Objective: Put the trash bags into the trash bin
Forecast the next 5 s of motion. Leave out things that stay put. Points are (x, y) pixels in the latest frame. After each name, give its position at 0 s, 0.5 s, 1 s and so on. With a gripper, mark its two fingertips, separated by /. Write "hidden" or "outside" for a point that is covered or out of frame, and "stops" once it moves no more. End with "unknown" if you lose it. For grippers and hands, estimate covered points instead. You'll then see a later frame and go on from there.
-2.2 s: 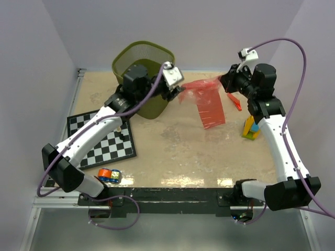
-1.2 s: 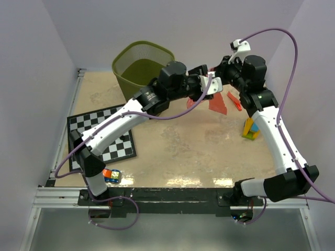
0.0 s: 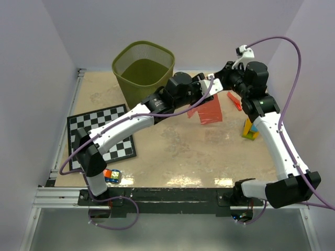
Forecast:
red plastic trash bag: (209, 101) (211, 97) (210, 102) (193, 97) (185, 90) (184, 85) (183, 81) (180, 80) (178, 88) (180, 100) (181, 103)
robot's left gripper: (203, 84)/(208, 95) (206, 88)/(211, 96) (201, 82)/(201, 82) (185, 77)/(185, 77) (188, 66)/(188, 66) (186, 59)/(186, 59) (185, 56)/(185, 56) (176, 48)/(176, 48) (166, 54)/(166, 54) (168, 59)/(168, 59) (174, 67)/(174, 67)
robot's right gripper: (213, 75)/(213, 75) (215, 74)/(215, 74) (213, 78)/(215, 78) (216, 69)/(227, 64) (182, 102)/(187, 91) (186, 87)/(193, 80) (180, 83)/(192, 75) (181, 78)/(181, 78) (191, 108)/(191, 108) (190, 119)/(196, 110) (177, 96)/(189, 84)

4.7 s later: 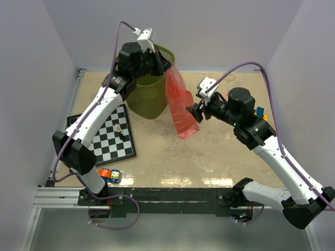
red plastic trash bag: (181, 103) (180, 103) (178, 102) (185, 94) (201, 80) (196, 79) (202, 84) (205, 90) (201, 97) (189, 100) (182, 103)
robot's left gripper: (172, 63)/(172, 63) (174, 66)/(174, 66) (175, 66)/(175, 66) (170, 65)/(177, 68) (180, 83)/(191, 94) (186, 77)/(195, 81) (196, 79)/(196, 79) (175, 78)/(175, 78) (187, 79)/(187, 79) (183, 76)/(183, 76) (177, 74)/(177, 74)
robot's right gripper: (186, 107)/(196, 95) (174, 93)/(186, 83) (180, 85)/(190, 80) (197, 75)/(197, 75) (205, 63)/(205, 63) (206, 65)/(206, 65) (206, 68)/(206, 68) (226, 76)/(226, 76) (199, 87)/(214, 77) (194, 90)/(205, 73) (183, 92)/(196, 75)

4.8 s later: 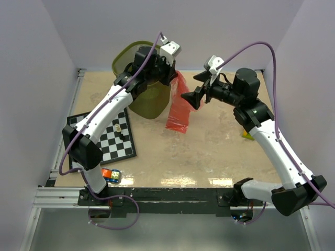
red plastic trash bag: (181, 103) (183, 104) (184, 104) (183, 100) (190, 95) (195, 90) (199, 87) (201, 86) (201, 84) (201, 87) (198, 93)
robot's left gripper: (177, 74)/(177, 74) (180, 76)/(180, 76) (182, 76)/(182, 76) (178, 70)/(187, 81) (171, 72)/(181, 83) (197, 83)/(208, 93) (203, 74)/(210, 78) (190, 81)/(190, 81) (183, 77)/(183, 77) (181, 81)/(181, 81) (181, 73)/(181, 73)
robot's right gripper: (181, 94)/(193, 77) (182, 94)/(195, 80) (186, 97)/(195, 86) (190, 93)/(190, 93) (200, 81)/(200, 81) (204, 77)/(204, 77) (206, 81)/(206, 81) (213, 81)/(213, 81) (233, 80)/(233, 80) (236, 86)/(237, 87) (212, 97)/(226, 84)

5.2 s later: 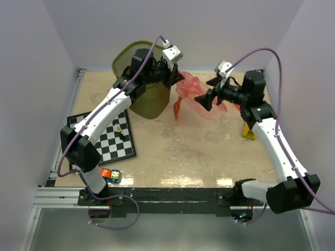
red plastic trash bag: (197, 97) (201, 103) (190, 94) (186, 94) (187, 100) (186, 96) (182, 93) (187, 89) (191, 86) (190, 91) (183, 100)
robot's left gripper: (185, 77)/(185, 77) (187, 81)/(187, 81) (172, 74)/(172, 74) (162, 80)/(171, 95) (174, 70)/(181, 91) (183, 92)/(183, 92) (165, 78)/(165, 78) (152, 80)/(152, 80) (151, 79)/(151, 79) (156, 77)/(156, 77) (159, 75)/(159, 75)
robot's right gripper: (195, 98)/(206, 83) (192, 88)/(199, 79) (197, 97)/(211, 85) (201, 85)/(201, 85) (187, 79)/(187, 79) (192, 80)/(194, 77) (203, 91)/(203, 91) (225, 89)/(226, 89) (229, 92)/(229, 92) (220, 99)/(231, 92) (198, 102)/(204, 89)

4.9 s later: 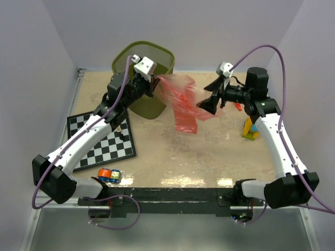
red plastic trash bag: (184, 100) (177, 103) (174, 104) (180, 99) (186, 93) (194, 94) (201, 103) (213, 44) (206, 71) (205, 111) (204, 120)
robot's left gripper: (160, 77)/(160, 77) (156, 77)/(156, 77) (158, 79)/(158, 79) (158, 77)/(158, 77) (151, 80)/(151, 80) (151, 84)/(151, 84) (165, 97)/(165, 97) (187, 37)/(187, 37) (200, 51)/(200, 51) (175, 106)/(175, 106) (166, 106)/(166, 106)
robot's right gripper: (197, 103)/(204, 89) (218, 91)/(220, 89) (192, 111)/(197, 93) (178, 112)/(180, 108) (211, 90)/(211, 90) (232, 86)/(232, 86) (224, 93)/(224, 93) (240, 25)/(240, 25) (253, 31)/(253, 31) (243, 103)/(243, 102) (228, 93)/(228, 93)

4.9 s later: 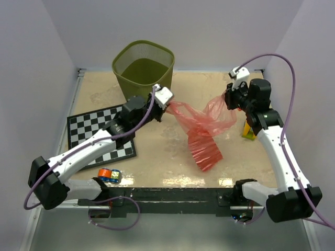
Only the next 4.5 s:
red plastic trash bag: (204, 125) (205, 107) (210, 108) (212, 108) (212, 107) (212, 108) (215, 108) (211, 103) (207, 97) (205, 94)
robot's left gripper: (170, 102)/(170, 102) (174, 107)/(177, 113) (192, 113)/(193, 116) (192, 115)/(194, 122) (183, 105)/(185, 110) (180, 98)/(183, 104) (190, 111)/(190, 115) (187, 107)/(188, 110) (184, 102)/(184, 102) (186, 29)/(186, 29)
robot's right gripper: (223, 95)/(223, 95) (228, 79)/(228, 79) (226, 79)/(226, 79) (225, 79)/(225, 79) (225, 79)/(225, 79) (225, 82)/(225, 82) (226, 83)/(226, 83) (229, 84)/(229, 84) (228, 91)/(228, 91) (242, 20)/(242, 20)

